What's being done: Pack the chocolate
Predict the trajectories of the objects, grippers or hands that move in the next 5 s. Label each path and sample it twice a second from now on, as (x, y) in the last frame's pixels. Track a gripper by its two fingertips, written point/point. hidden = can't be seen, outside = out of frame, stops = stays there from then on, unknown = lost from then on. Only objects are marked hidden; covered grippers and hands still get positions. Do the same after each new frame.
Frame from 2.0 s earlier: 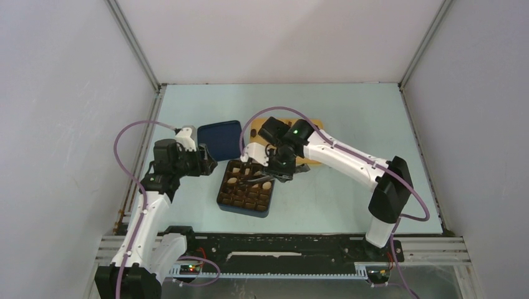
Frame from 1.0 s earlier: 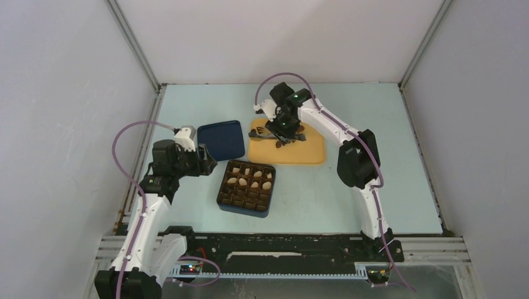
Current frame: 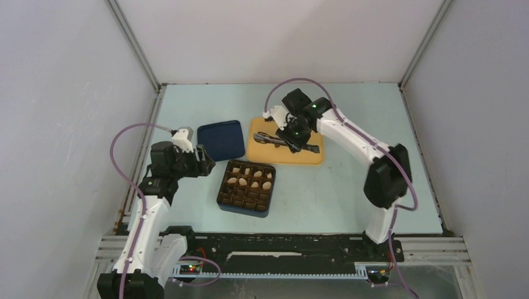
metal tongs: (287, 144) (286, 174) (286, 183) (289, 177) (310, 139) (315, 142) (315, 144) (312, 147) (296, 183) stops
brown chocolate piece: (259, 137) (254, 174) (253, 191) stops
brown chocolate piece: hidden hidden hidden hidden (292, 140) (292, 137) (291, 134) (285, 138) (260, 185) (261, 191) (262, 195)
robot's right gripper: (292, 151)/(295, 147) (293, 183)/(294, 178) (295, 190)/(295, 185) (296, 183)/(297, 176) (315, 147)/(320, 141) (320, 150)/(325, 144) (320, 153)/(323, 150) (319, 150)/(322, 146) (306, 191)/(306, 187) stops

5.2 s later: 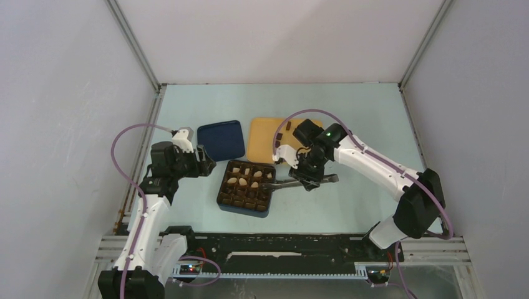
metal tongs: (300, 182) (307, 147) (303, 147) (300, 146) (290, 161) (270, 185) (261, 184) (261, 180) (275, 160) (312, 135) (316, 134)
rounded dark chocolate piece: (277, 144) (277, 144) (276, 143) (273, 142) (259, 161) (237, 194) (228, 195) stops
robot's right gripper: (307, 189)/(308, 182) (313, 155)/(317, 149) (308, 154)/(313, 149) (305, 154)/(308, 150) (292, 166)/(293, 161) (280, 190)/(280, 184) (268, 187)/(268, 182) (268, 189)/(268, 182) (283, 166)/(284, 160) (317, 143)/(322, 138) (323, 145)/(330, 140)

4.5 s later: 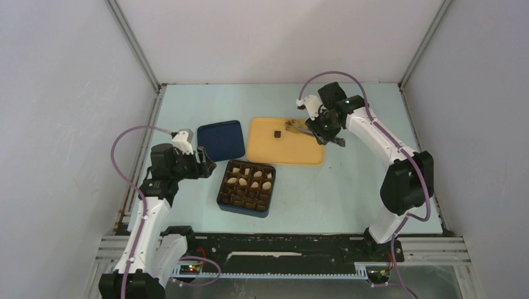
metal tongs: (315, 134) (316, 135) (316, 135) (315, 136) (307, 144) (277, 183) (271, 190) (267, 192) (280, 166) (303, 139) (311, 130)
brown chocolate piece: (300, 129) (299, 128) (297, 128) (291, 126) (278, 135) (243, 188) (237, 198) (236, 203) stops
robot's right gripper: (319, 143)/(324, 138) (323, 145)/(330, 140) (323, 145)/(329, 140) (323, 143)/(328, 140) (308, 154)/(311, 148) (285, 190)/(285, 183) (281, 194)/(281, 187) (277, 197)/(277, 187) (280, 185)/(280, 177) (312, 142)/(317, 135) (316, 141)/(323, 135)

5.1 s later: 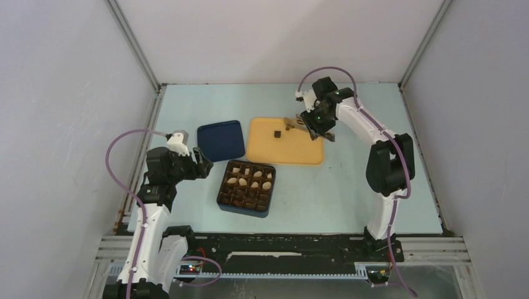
metal tongs: (311, 130) (305, 132) (310, 135) (293, 158) (283, 183) (282, 191) (292, 167) (302, 149) (302, 141) (302, 141) (303, 149)
oblong brown chocolate piece: (288, 126) (288, 126) (292, 127) (261, 154) (248, 190) (248, 201) (249, 204) stops
square dark chocolate piece: (278, 134) (278, 134) (278, 134) hidden (278, 134) (278, 134) hidden (278, 134) (278, 134) (277, 135) (274, 144)
robot's right gripper: (313, 138)/(320, 133) (308, 141)/(314, 137) (315, 143)/(318, 140) (301, 163)/(303, 159) (290, 194)/(290, 189) (291, 197)/(291, 190) (296, 180)/(297, 173) (310, 152)/(316, 144) (307, 149)/(313, 141) (306, 148)/(309, 144) (309, 156)/(312, 152)

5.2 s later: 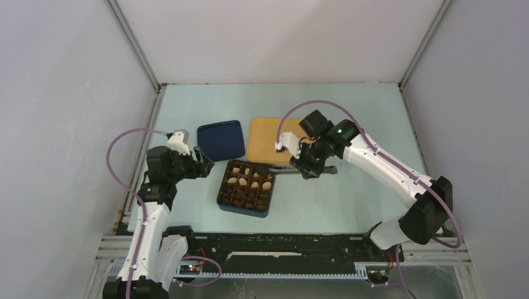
metal tongs: (298, 170) (295, 191) (293, 194) (307, 170) (356, 158) (371, 158) (369, 163) stops
square dark chocolate piece: (263, 170) (260, 200) (260, 206) stops
robot's left gripper: (197, 162)/(212, 162) (197, 162)/(212, 162) (197, 162)/(212, 162) (197, 162)/(212, 162) (199, 162)/(214, 162) (202, 165)/(218, 165) (211, 164)/(227, 166) (197, 156)/(214, 159) (192, 147)/(202, 148) (205, 144)/(212, 146) (211, 159)/(213, 163)
robot's right gripper: (305, 177)/(306, 172) (305, 197)/(305, 191) (303, 199)/(302, 192) (309, 182)/(310, 175) (364, 158)/(370, 156) (369, 169)/(379, 167) (367, 167)/(386, 165) (329, 163)/(346, 150) (322, 169)/(336, 151) (326, 170)/(341, 152) (326, 172)/(340, 153)

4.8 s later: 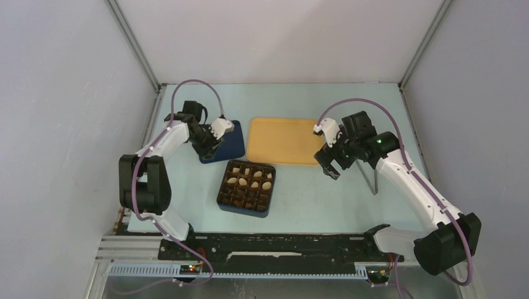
dark blue box lid: (221, 140) (221, 140) (219, 140) (216, 140) (211, 137) (230, 124) (249, 141) (255, 158) (258, 172) (255, 169) (245, 170)
robot's left gripper: (209, 153)/(213, 158) (213, 159)/(214, 162) (213, 159)/(213, 159) (211, 162)/(211, 162) (207, 156)/(207, 156) (227, 136)/(227, 136) (249, 157)/(249, 157) (254, 175)/(254, 175) (255, 182)/(255, 182) (247, 174)/(247, 174) (235, 178)/(237, 176)
robot's right gripper: (325, 172)/(340, 153) (325, 173)/(340, 154) (324, 174)/(339, 156) (324, 174)/(339, 156) (324, 174)/(338, 156) (346, 152)/(368, 143) (339, 145)/(356, 143) (310, 160)/(320, 154) (299, 174)/(307, 167) (286, 173)/(292, 164) (271, 163)/(278, 154)

